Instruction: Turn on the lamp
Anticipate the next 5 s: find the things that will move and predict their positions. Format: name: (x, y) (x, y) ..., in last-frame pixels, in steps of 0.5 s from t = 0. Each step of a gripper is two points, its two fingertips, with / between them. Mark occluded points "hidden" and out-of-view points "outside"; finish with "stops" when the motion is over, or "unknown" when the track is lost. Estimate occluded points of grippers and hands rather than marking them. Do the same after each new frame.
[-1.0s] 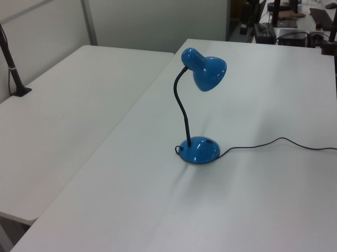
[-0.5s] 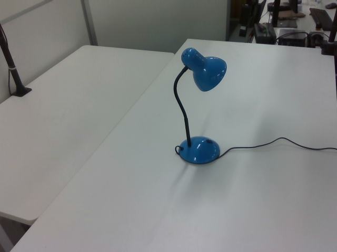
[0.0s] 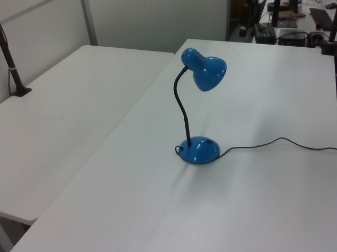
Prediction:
gripper: (250, 29)/(243, 38) (252, 38)/(254, 47) (256, 51)/(262, 59) (255, 76)/(256, 77) (240, 102)/(240, 102) (230, 120)/(230, 120) (220, 132)/(220, 132) (215, 136)/(215, 136) (209, 138)/(209, 138) stops

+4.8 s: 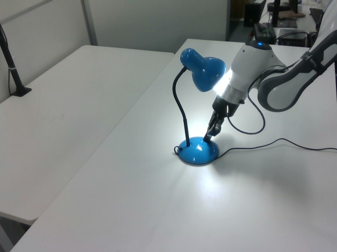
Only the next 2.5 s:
gripper: (207, 139)/(207, 140) (213, 138)/(213, 141) (234, 121)/(233, 134) (253, 92)/(250, 104) (256, 45)/(250, 55) (250, 32)/(243, 41)

